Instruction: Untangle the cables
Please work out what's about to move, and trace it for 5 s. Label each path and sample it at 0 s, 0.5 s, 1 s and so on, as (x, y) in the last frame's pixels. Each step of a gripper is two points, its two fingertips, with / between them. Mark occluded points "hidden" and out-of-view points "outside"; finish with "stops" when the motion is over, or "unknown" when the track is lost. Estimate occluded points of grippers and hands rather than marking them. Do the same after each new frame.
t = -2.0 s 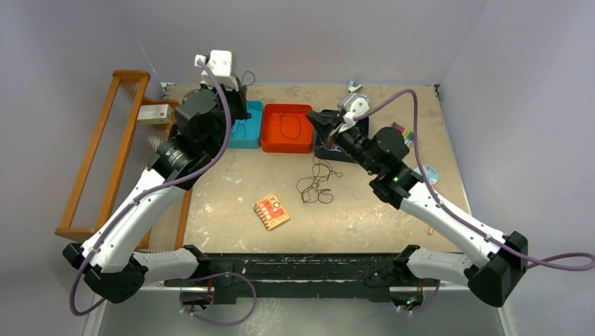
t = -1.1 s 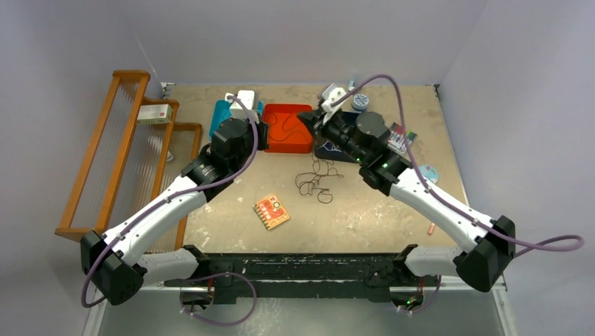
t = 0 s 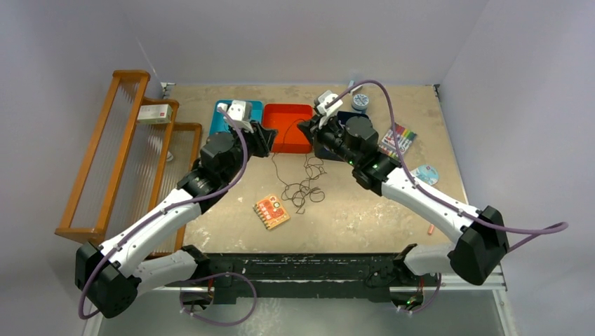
thin brown cable: (293, 156) (300, 165) (305, 168) (307, 171) (308, 170) (315, 169) (319, 165) (321, 156) (321, 142) (321, 128) (311, 100)
robot's left gripper: (270, 129)/(276, 130) (266, 138)/(280, 140) (283, 144)/(297, 153) (300, 154)/(309, 167) (310, 145)/(317, 155) (318, 156)/(323, 161) (317, 173)/(320, 176) (313, 184)/(316, 185) (311, 188)/(312, 188) (299, 173)/(306, 175) (259, 168)/(270, 167)
robot's right gripper: (299, 123)/(299, 123) (306, 112)/(306, 112) (298, 129)/(298, 129) (295, 132)/(295, 132) (291, 133)/(291, 133) (291, 127)/(291, 127) (296, 120)/(296, 120) (310, 100)/(310, 100) (325, 75)/(325, 75) (323, 59)/(323, 59) (319, 50)/(319, 50)

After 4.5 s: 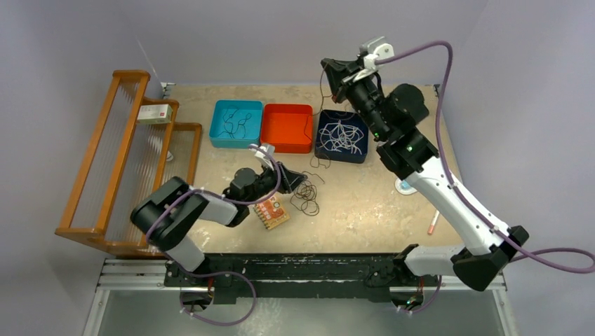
thin brown cable: (321, 128) (311, 100) (309, 84) (298, 93) (304, 74) (299, 79) (291, 95) (289, 105) (290, 108) (290, 115) (289, 118)
robot's left gripper: (300, 173)/(306, 175) (260, 168)/(270, 167) (235, 158)/(247, 155) (219, 148)/(234, 145) stops
robot's right gripper: (323, 59)/(323, 59) (319, 50)/(319, 50) (303, 49)/(303, 49) (291, 68)/(291, 68) (301, 35)/(301, 35) (299, 27)/(299, 27) (287, 60)/(287, 60) (285, 77)/(285, 77) (285, 69)/(285, 69) (283, 76)/(283, 76) (280, 88)/(280, 88)

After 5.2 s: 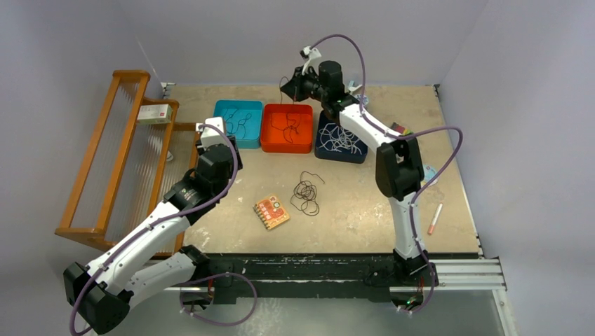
robot's left gripper: (219, 150)/(234, 148) (220, 151)/(235, 149) (220, 151)/(236, 149) (221, 151)/(237, 149) (222, 151)/(237, 150) (222, 151)/(238, 150) (222, 151)/(238, 150) (223, 151)/(238, 150) (224, 152)/(239, 150) (231, 153)/(246, 152) (244, 154)/(259, 153)
robot's right gripper: (281, 89)/(281, 89) (292, 114)/(293, 114) (294, 108)/(299, 106) (279, 107)/(286, 101) (278, 123)/(283, 109) (275, 133)/(278, 118) (278, 121)/(278, 121) (290, 127)/(290, 127) (291, 126)/(294, 119) (308, 133)/(320, 120) (331, 146)/(348, 142)

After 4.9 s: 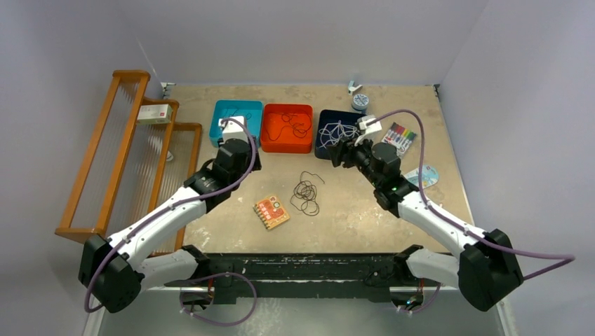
thin brown cable: (306, 190) (306, 190) (306, 190) (306, 190) (306, 190) (304, 181) (300, 168) (298, 165) (297, 158) (296, 133) (296, 115)
thin dark cable: (305, 198) (305, 198) (305, 198) (305, 198) (305, 198) (303, 190) (300, 180) (297, 177) (298, 177) (293, 167) (298, 183)
robot's left gripper: (241, 153)/(257, 153) (269, 159)/(286, 160) (292, 175)/(303, 179) (291, 183)/(299, 188) (298, 185)/(301, 186) (298, 162)/(299, 162) (293, 146)/(294, 147) (293, 141)/(294, 142) (294, 130)/(295, 130) (293, 92)/(295, 93) (290, 49)/(292, 49)
robot's right gripper: (328, 146)/(344, 141) (351, 149)/(368, 151) (337, 162)/(351, 161) (335, 162)/(348, 161) (334, 160)/(348, 158) (332, 154)/(347, 148) (315, 163)/(328, 148) (299, 157)/(309, 139) (286, 157)/(291, 146) (287, 162)/(290, 157) (293, 176)/(295, 174)

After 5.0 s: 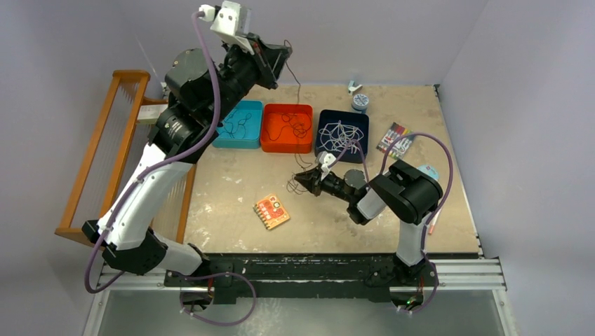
thin brown cable: (297, 113) (285, 80) (275, 49) (279, 56) (283, 70) (288, 83) (292, 97) (291, 108) (290, 120) (289, 128) (289, 129)
thin dark cable: (298, 184) (298, 185) (295, 184) (282, 187) stops
robot's left gripper: (289, 46)/(290, 47) (268, 14)/(270, 15) outside outside (278, 13)/(280, 13) (270, 22)/(271, 22) (281, 43)/(282, 43) (279, 77)/(280, 78) (276, 110)/(277, 110) (283, 122)/(284, 122) (281, 123)/(288, 123)
robot's right gripper: (294, 176)/(295, 174) (304, 178)/(304, 178) (306, 184)/(310, 180) (311, 174)/(320, 166) (325, 157)/(339, 149) stops

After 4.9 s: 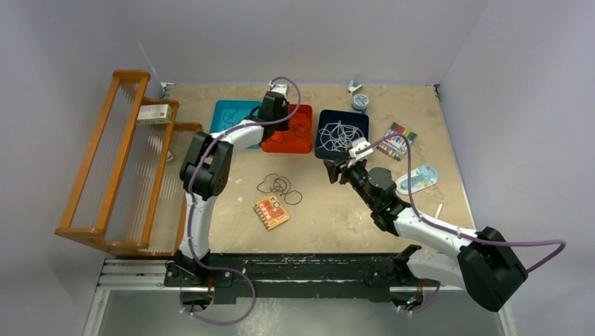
thin dark cable: (280, 187) (280, 187) (280, 187) (280, 187) (280, 187) (280, 187) (285, 168) (290, 148) (290, 120) (282, 105) (283, 106)
robot's left gripper: (282, 123)/(287, 123) (275, 115)/(289, 116) (270, 116)/(284, 116) (254, 153)/(266, 151) (237, 157)/(251, 154) (238, 159)/(251, 156) (241, 157)/(254, 154) (241, 159)/(254, 155) (236, 161)/(249, 158) (218, 148)/(232, 144) (212, 150)/(227, 147)
robot's right gripper: (324, 159)/(340, 151) (324, 160)/(339, 152) (323, 159)/(338, 151) (305, 158)/(319, 148) (286, 175)/(294, 165) (282, 182)/(286, 177) (288, 162)/(288, 162) (298, 135)/(298, 135) (294, 104)/(294, 104) (285, 84)/(285, 84) (286, 94)/(286, 94)

